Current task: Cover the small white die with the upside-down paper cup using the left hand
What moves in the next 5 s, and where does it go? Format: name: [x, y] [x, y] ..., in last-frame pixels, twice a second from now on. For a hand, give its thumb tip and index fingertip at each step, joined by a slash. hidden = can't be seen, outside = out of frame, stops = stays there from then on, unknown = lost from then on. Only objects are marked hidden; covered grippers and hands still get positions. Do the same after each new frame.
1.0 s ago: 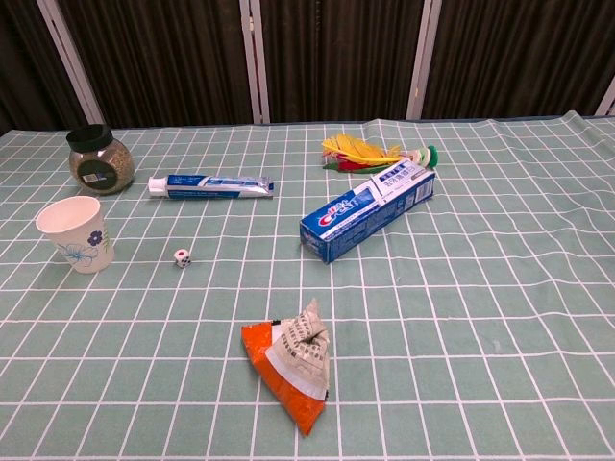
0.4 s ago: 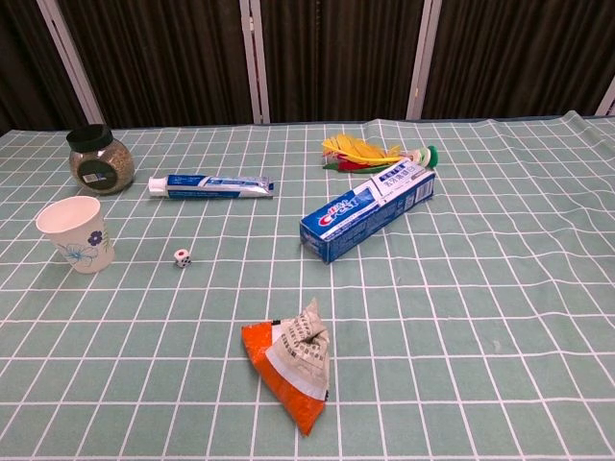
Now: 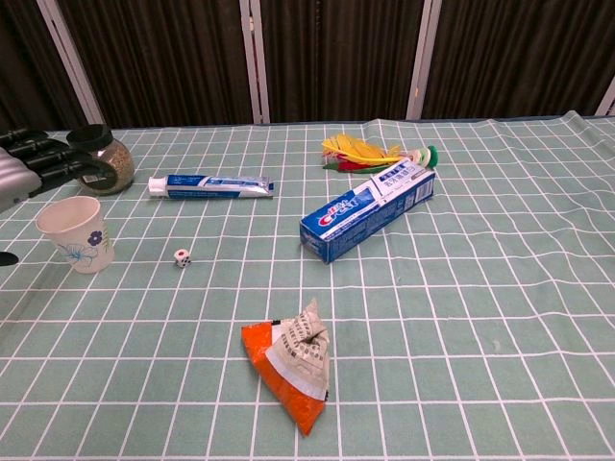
white floral paper cup: [77, 234] [77, 234] [72, 239] [68, 232] [54, 235] [71, 244] [83, 236] [73, 243] [67, 246] [67, 249] [93, 224]
left robot hand: [17, 259]/[111, 173] [45, 256]/[127, 195] [54, 255]/[88, 227] [58, 255]/[75, 212] [51, 258]/[68, 205] [49, 257]/[102, 168] [36, 261]/[101, 165] [47, 273]/[122, 192] [56, 283]/[115, 223] [62, 282]/[98, 242] [99, 245]/[108, 198]

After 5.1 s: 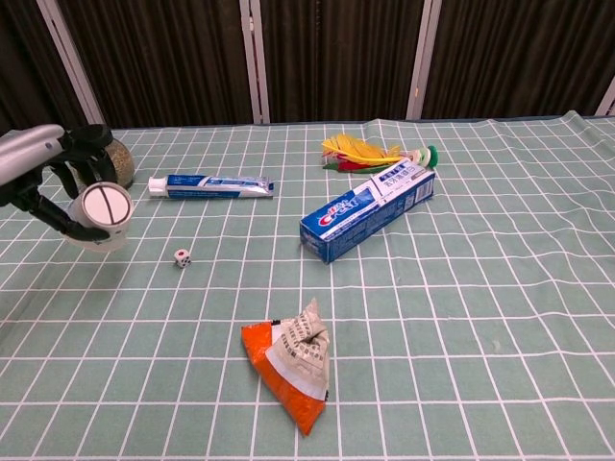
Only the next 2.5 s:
white floral paper cup: [100, 217] [149, 194] [173, 221] [187, 239] stops
left robot hand: [108, 235]/[111, 186] [146, 192]/[137, 152] [172, 218]/[162, 181] [186, 242]/[190, 193] [150, 210]/[156, 136] outside

